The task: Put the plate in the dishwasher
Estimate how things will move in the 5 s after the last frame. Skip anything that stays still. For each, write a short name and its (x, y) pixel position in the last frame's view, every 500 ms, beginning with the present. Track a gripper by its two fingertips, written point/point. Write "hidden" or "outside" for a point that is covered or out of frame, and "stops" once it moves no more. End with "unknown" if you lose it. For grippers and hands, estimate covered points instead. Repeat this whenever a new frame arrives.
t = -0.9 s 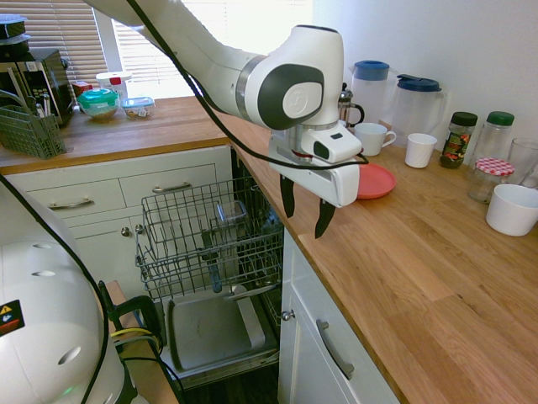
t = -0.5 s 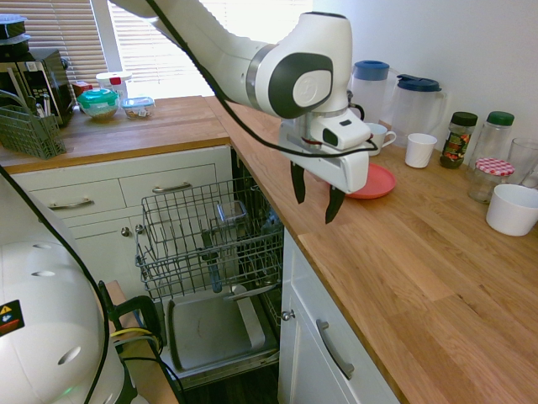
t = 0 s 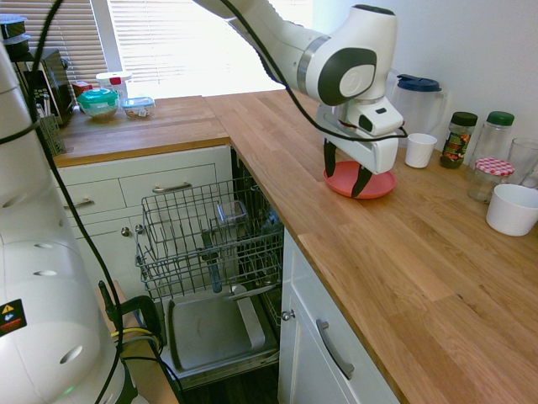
red plate: (360, 180) (360, 180) (360, 180) (359, 180) (356, 177) (354, 175) (352, 161) (340, 144) (288, 132) (241, 141) (233, 148)
gripper: (356, 195)/(333, 176) (371, 199)/(357, 176) (376, 202)/(364, 177) (377, 200)/(365, 176) (373, 199)/(365, 182) (370, 198)/(367, 191) (372, 184)/(372, 183) (368, 151)/(368, 151) (302, 116)/(302, 116) (258, 119)/(258, 119) (250, 120)/(250, 120)

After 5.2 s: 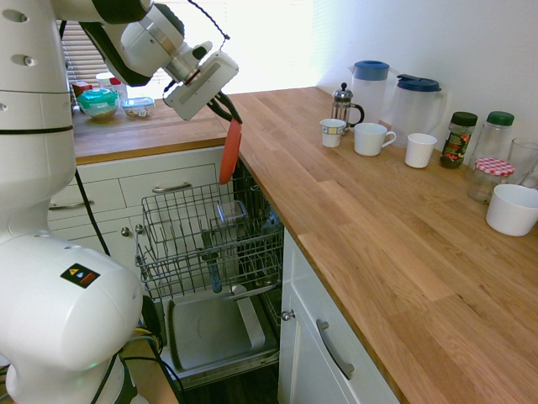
red plate: (230, 151) (207, 164) (203, 179) (200, 194) (195, 203) (189, 210) (185, 216) (183, 219) stops
gripper: (237, 122)/(237, 122) (208, 135)/(208, 135) (200, 161)/(200, 161) (203, 171)/(203, 171) (199, 175)/(199, 175) (190, 181)/(190, 181) (191, 190)/(191, 190) (192, 194)/(192, 194) (192, 194)/(192, 194) (195, 191)/(188, 199) (187, 183)/(175, 197)

